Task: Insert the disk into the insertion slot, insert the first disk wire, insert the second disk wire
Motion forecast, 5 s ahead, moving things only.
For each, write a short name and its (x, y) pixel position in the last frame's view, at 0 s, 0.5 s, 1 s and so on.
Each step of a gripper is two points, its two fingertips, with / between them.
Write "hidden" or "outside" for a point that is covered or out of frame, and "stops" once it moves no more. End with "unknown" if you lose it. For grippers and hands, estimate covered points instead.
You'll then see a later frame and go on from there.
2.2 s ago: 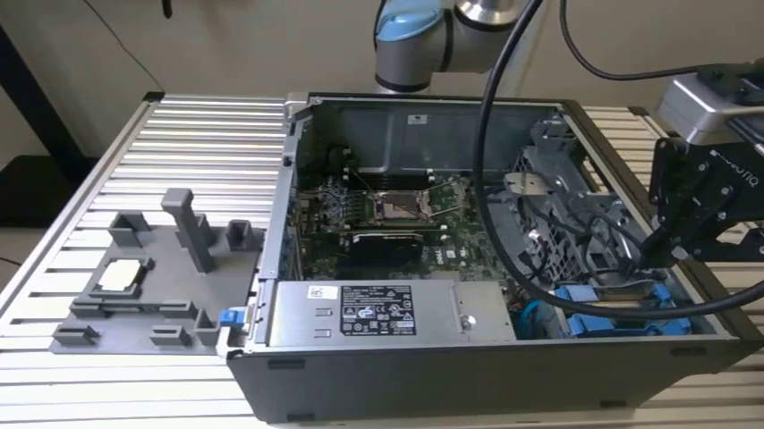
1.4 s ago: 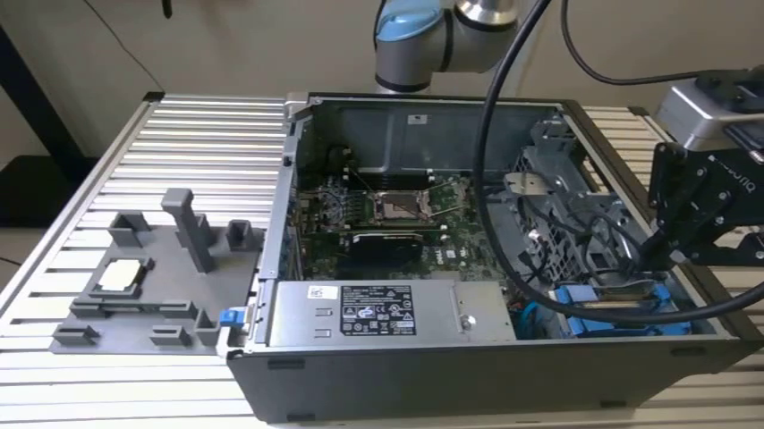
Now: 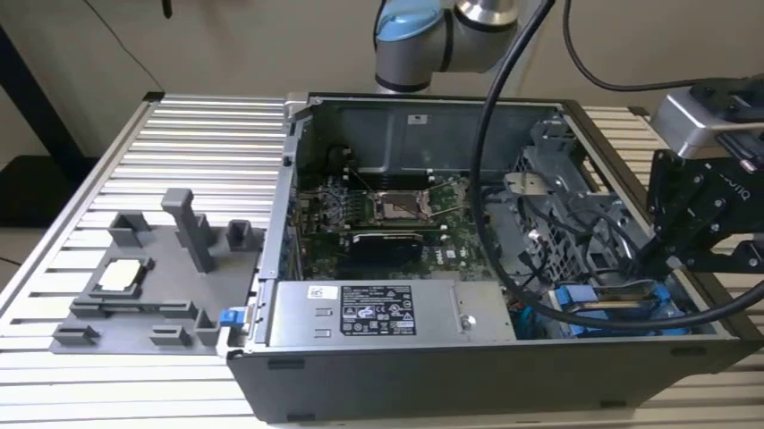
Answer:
gripper: (647, 260)/(653, 268) (645, 263)/(650, 271) (644, 265)/(650, 273) (642, 269)/(647, 277) (640, 271)/(645, 279) (638, 273)/(643, 281) (637, 274)/(642, 282) stops

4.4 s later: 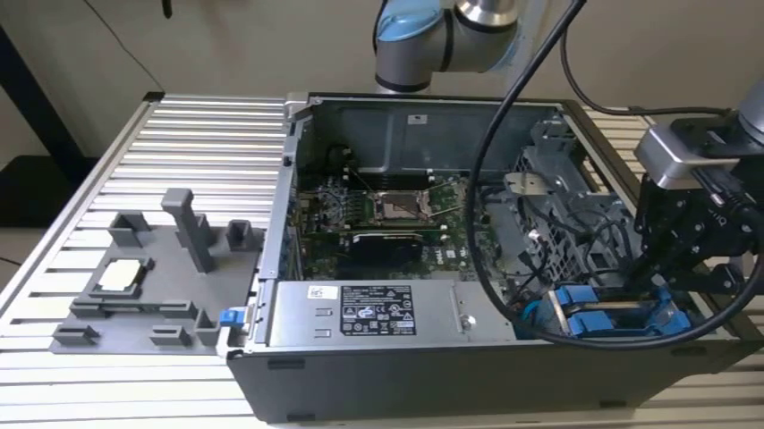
gripper: (635, 276)/(640, 284) (634, 277)/(639, 285) (632, 280)/(637, 288) (631, 281)/(636, 289) (630, 279)/(636, 291) (632, 275)/(640, 290) (639, 267)/(648, 282) (650, 255)/(661, 270) (659, 246)/(669, 261) (658, 244)/(668, 260) (648, 231)/(657, 245)

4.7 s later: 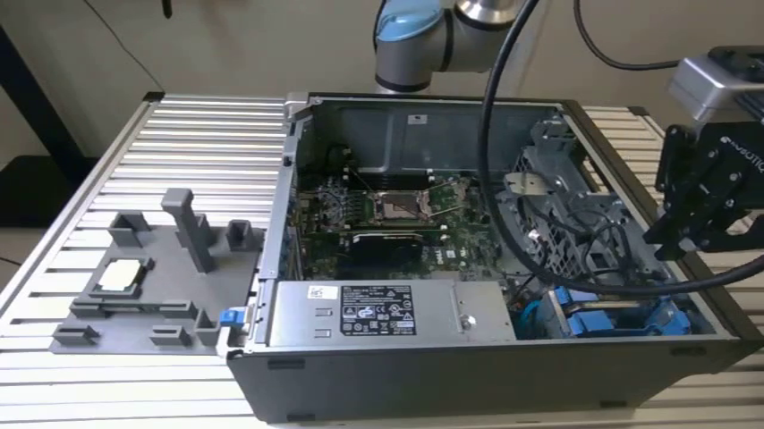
gripper: (654, 240)/(665, 254) (643, 225)/(653, 239) (635, 222)/(644, 235) (617, 222)/(626, 236) (597, 222)/(605, 236) (582, 224)/(590, 237) (580, 227)/(589, 240) (578, 228)/(587, 242) (571, 229)/(580, 243) stops

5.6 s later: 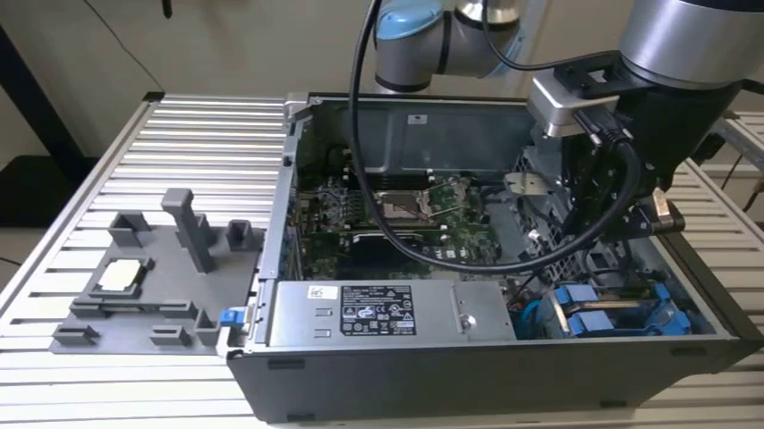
black disk data cable: (559, 222) (559, 222) (559, 222) (561, 222) (562, 222) (563, 223) (566, 224) (569, 226) (572, 228) stops
gripper: (572, 231)/(581, 244) (572, 231)/(581, 244) (575, 234)/(579, 240) (575, 235)/(578, 240) (576, 235)/(579, 240) (580, 241)/(583, 246) (587, 250)/(591, 255) (596, 259)/(600, 265) (605, 262)/(609, 267) (612, 263)/(615, 268) (615, 264)/(618, 269)

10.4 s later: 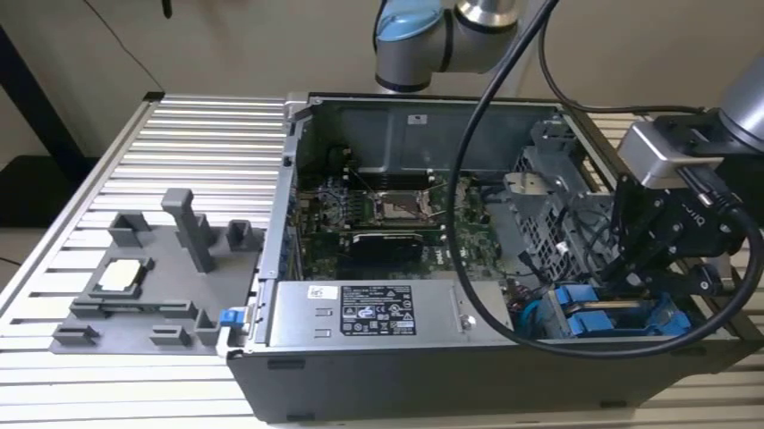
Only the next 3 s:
gripper: (611, 279)/(614, 284) (610, 280)/(613, 285) (610, 280)/(613, 286) (608, 276)/(616, 288) (616, 266)/(624, 278) (623, 258)/(632, 270) (629, 251)/(637, 264)

